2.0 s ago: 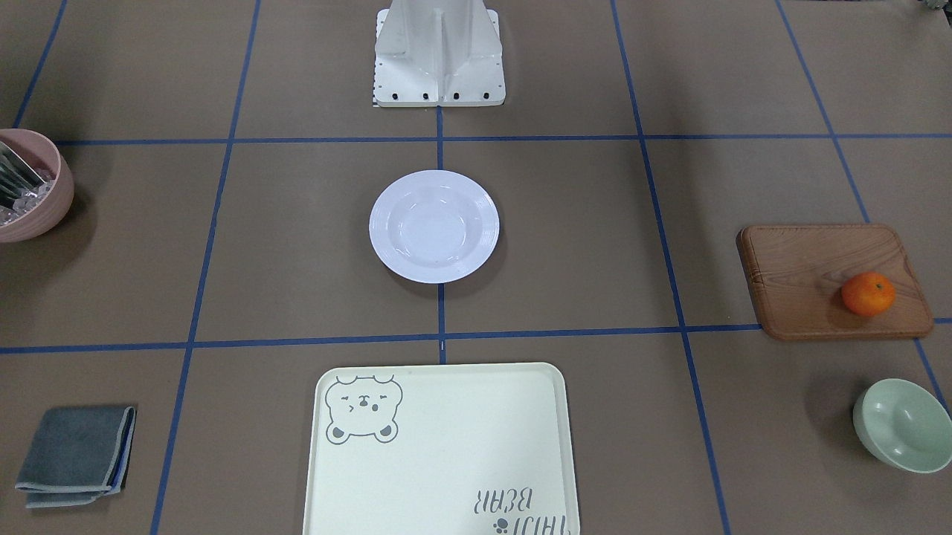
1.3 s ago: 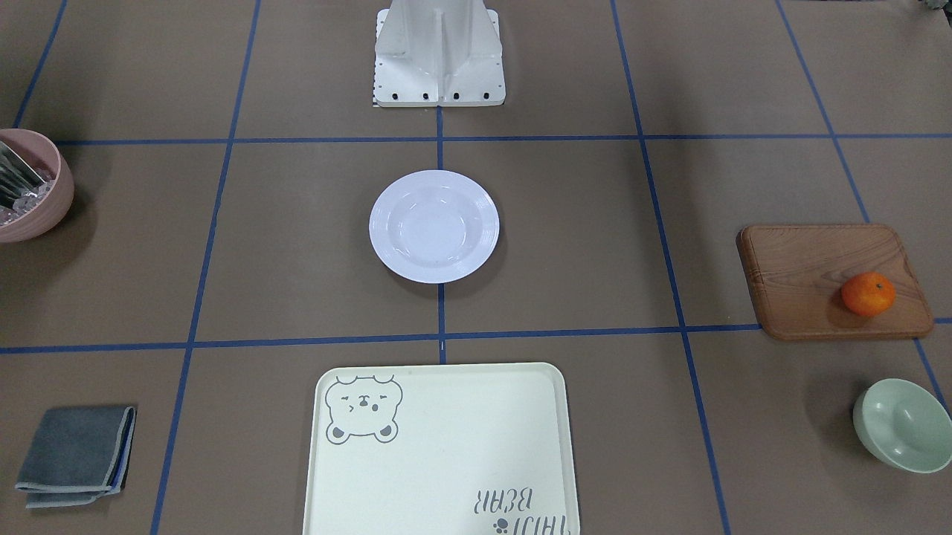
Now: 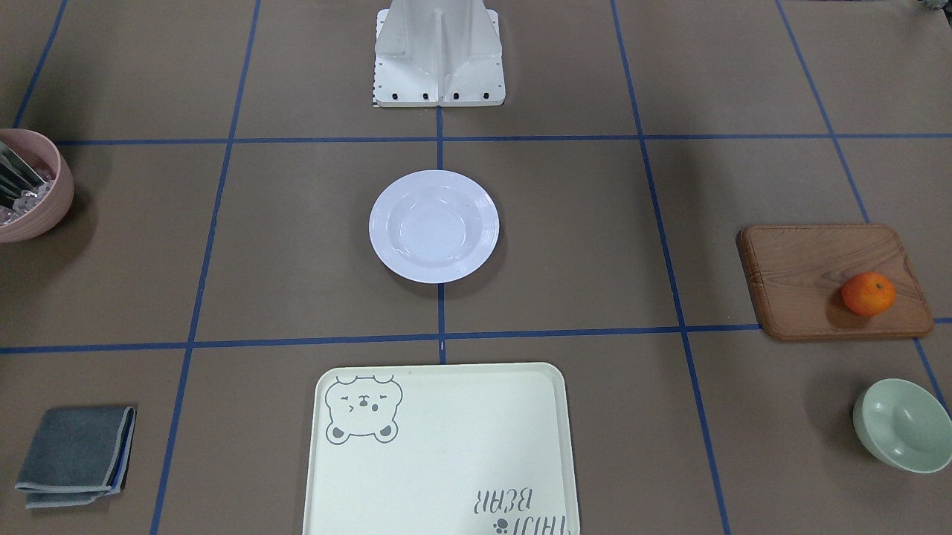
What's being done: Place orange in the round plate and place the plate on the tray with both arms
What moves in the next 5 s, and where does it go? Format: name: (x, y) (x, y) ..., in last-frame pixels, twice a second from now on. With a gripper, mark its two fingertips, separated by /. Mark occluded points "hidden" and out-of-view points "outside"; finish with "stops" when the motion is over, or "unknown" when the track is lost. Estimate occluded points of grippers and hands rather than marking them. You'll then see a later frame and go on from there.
orange: (867, 294) (867, 294) (867, 294) (867, 294) (864, 294) (847, 295) (791, 295) (709, 294) (618, 272) (525, 246) (431, 220)
robot's left gripper: outside outside/(912, 250) (925, 293)/(868, 281) (900, 298)/(846, 287) (883, 308)/(833, 296) (866, 309)/(823, 297) (810, 313)/(769, 301) (651, 299)/(609, 291) (502, 251)/(459, 248) (456, 232)/(415, 232) (449, 231)/(408, 231)

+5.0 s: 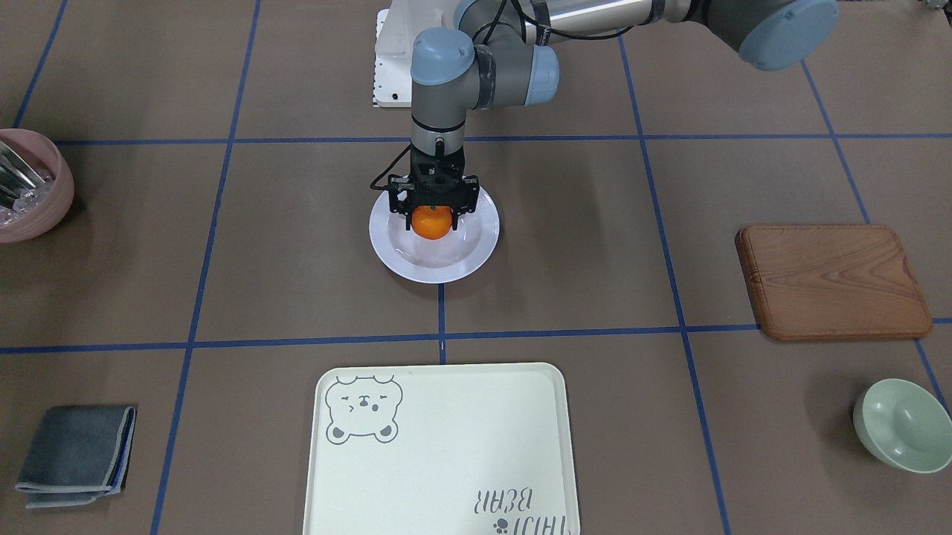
robot's left gripper: (449, 231)/(408, 231) (447, 223)/(395, 221) (503, 222)/(444, 216) (735, 280)/(667, 265) outside/(942, 268) outside outside outside outside stops
robot's right gripper: outside outside (15, 256)/outside (91, 251)/(29, 272) (182, 243)/(136, 253) (260, 214)/(221, 221) (332, 192)/(301, 192) (397, 187)/(367, 183) (409, 186)/(380, 182) (403, 200)/(376, 195) (406, 205)/(384, 200)

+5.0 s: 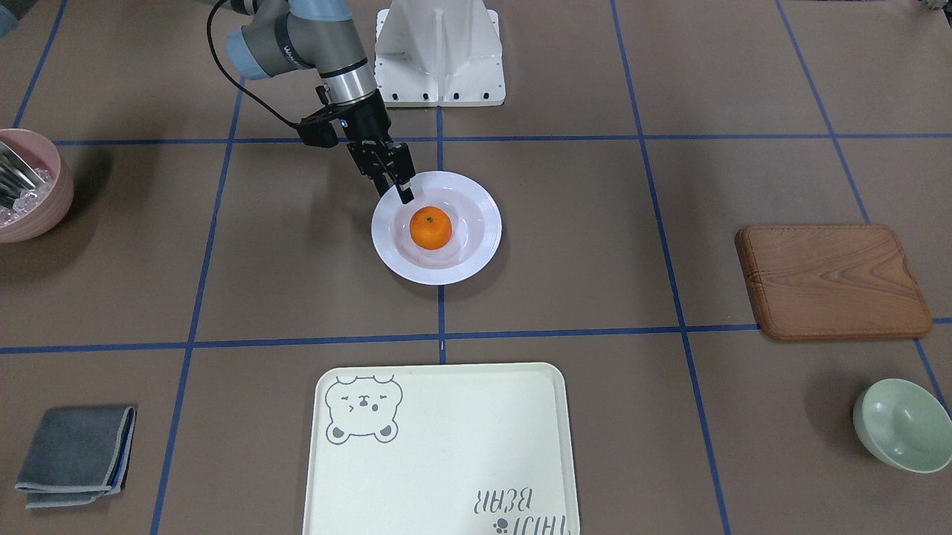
orange: (430, 227) (432, 229) (434, 230) (436, 231) (437, 232) (439, 233) (440, 235) (443, 238) (453, 247) (460, 250) (465, 245)
robot's right gripper: (406, 205)/(384, 200) (408, 209)/(388, 205) (409, 210)/(390, 206) (412, 211)/(394, 206) (413, 214)/(394, 209) (410, 215)/(400, 212) (410, 211)/(402, 209) (403, 209)/(399, 208) (399, 209)/(396, 209) (397, 210)/(395, 209) (402, 198)/(401, 198)

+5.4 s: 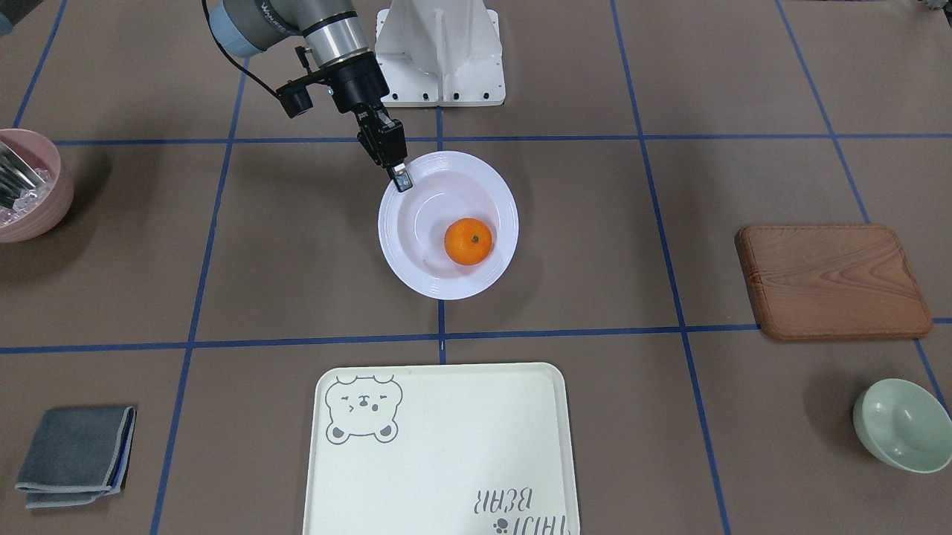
orange: (469, 241) (445, 305) (445, 380) (448, 458) (453, 491) (459, 488) (456, 479) (451, 470) stops
round white plate: (448, 224) (426, 286) (428, 358) (435, 432) (441, 463) (448, 461) (449, 457) stops
robot's right gripper: (403, 193)/(402, 193) (380, 247)/(378, 247) (383, 353)/(382, 352) (403, 419)/(403, 418) (413, 426)/(413, 424) (424, 416)/(420, 408) (416, 380)/(389, 359) (392, 362)/(344, 338) (212, 342)/(138, 330) outside outside

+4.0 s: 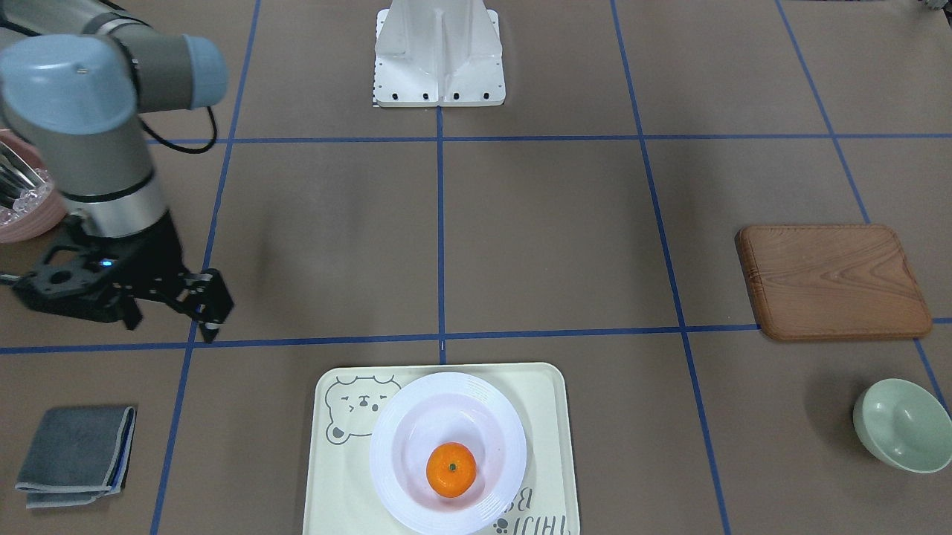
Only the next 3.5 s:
robot's right gripper: (212, 342)/(138, 330) outside outside outside stops

